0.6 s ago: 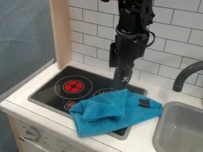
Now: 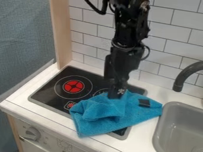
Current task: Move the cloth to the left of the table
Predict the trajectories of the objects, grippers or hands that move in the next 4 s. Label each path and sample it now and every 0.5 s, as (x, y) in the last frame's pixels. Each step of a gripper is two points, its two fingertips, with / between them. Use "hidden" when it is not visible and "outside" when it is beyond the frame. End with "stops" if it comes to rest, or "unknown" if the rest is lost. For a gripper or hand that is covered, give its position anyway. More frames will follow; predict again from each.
blue cloth: (112, 113) (112, 113) (112, 113) (113, 111) (115, 102) (106, 92) (81, 87) (59, 85) (58, 85)
black robot gripper: (114, 98)/(111, 92) (111, 113)/(108, 102) (108, 128)/(105, 111) (110, 130)/(107, 115) (117, 116)/(114, 107) (109, 104)/(106, 96) (86, 98)/(83, 91) (67, 96)/(64, 89) (66, 96)/(63, 89)

